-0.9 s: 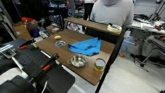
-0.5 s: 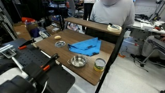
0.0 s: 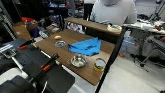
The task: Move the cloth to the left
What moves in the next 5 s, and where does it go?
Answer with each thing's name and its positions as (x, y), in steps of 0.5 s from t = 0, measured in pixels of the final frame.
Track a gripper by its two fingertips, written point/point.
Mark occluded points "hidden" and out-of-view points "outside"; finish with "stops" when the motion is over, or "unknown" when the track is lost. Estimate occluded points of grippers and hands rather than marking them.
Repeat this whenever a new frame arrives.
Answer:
gripper: outside outside (69, 24)/(57, 20) (84, 38)/(73, 30) (84, 37)/(73, 30) (84, 37)/(73, 30) (88, 33)/(78, 27) (89, 24)/(79, 22) (92, 31)/(83, 30) (91, 42)/(82, 39) (89, 47)/(81, 43)

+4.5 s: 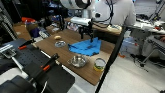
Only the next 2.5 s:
blue cloth: (86, 47) (86, 47) (86, 47) (83, 45) (78, 42) (74, 40)
gripper: (91, 42)/(83, 39) (89, 46)/(81, 43) (91, 48)/(83, 44) (90, 49)/(82, 46) (85, 46)/(77, 44) (76, 43)/(69, 41)

